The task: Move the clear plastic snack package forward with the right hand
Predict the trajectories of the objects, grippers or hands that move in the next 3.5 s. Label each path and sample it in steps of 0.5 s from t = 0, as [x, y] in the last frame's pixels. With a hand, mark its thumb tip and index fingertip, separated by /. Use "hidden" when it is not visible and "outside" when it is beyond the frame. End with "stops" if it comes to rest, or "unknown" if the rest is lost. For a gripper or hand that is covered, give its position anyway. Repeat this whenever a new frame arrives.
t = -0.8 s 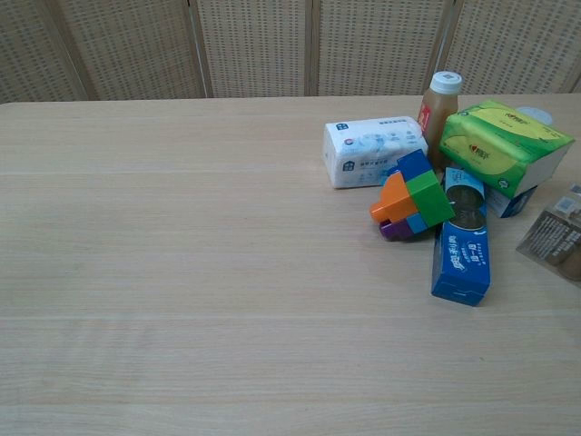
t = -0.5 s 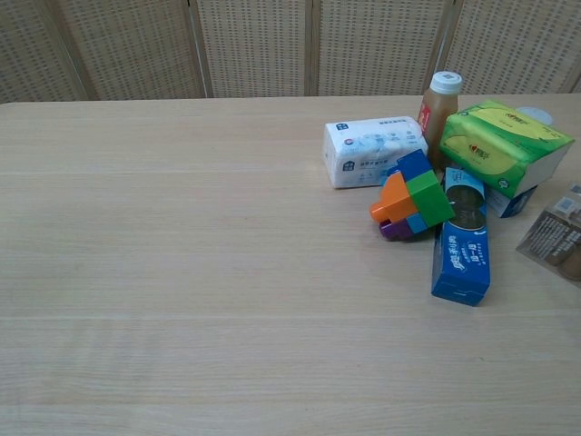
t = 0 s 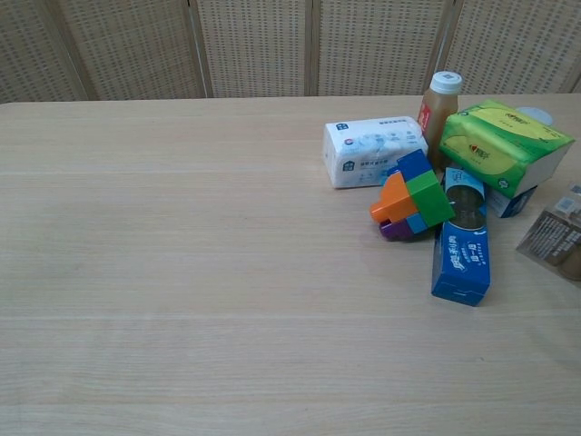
clear plastic snack package: [565, 236] [565, 236] [565, 236] [565, 236] [572, 223] [574, 110] [576, 20] hidden
right hand: outside outside [561, 233]/[569, 159] [566, 246]/[573, 171] outside outside outside outside

